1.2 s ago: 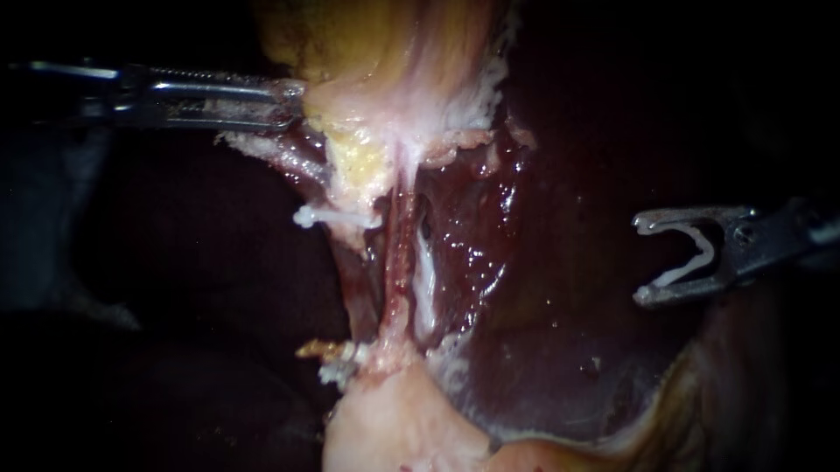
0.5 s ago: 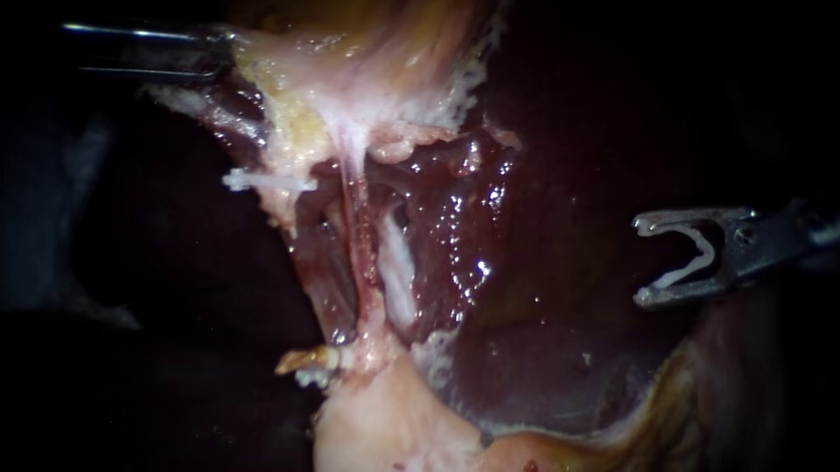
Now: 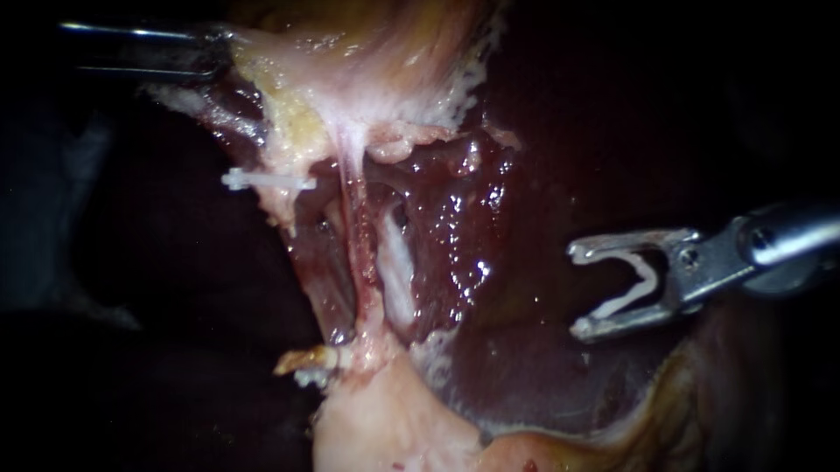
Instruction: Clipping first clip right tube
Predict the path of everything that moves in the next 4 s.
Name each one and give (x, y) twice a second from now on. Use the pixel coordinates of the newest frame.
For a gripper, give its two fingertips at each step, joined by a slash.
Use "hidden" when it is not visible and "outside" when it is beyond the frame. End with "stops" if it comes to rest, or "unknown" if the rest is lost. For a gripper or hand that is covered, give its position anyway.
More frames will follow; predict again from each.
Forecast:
white surgical clip: (623, 283) (544, 294) (464, 304) (405, 320) (378, 345) (356, 366) (354, 372) (354, 365) (350, 356)
right gripper: (571, 249)/(574, 332) (496, 263)/(494, 340) (421, 276)/(414, 349) (363, 294)/(355, 364) (331, 317)/(326, 388) (305, 340)/(302, 411) (300, 356)/(300, 418) (298, 356)/(299, 395) (294, 346)/(294, 366)

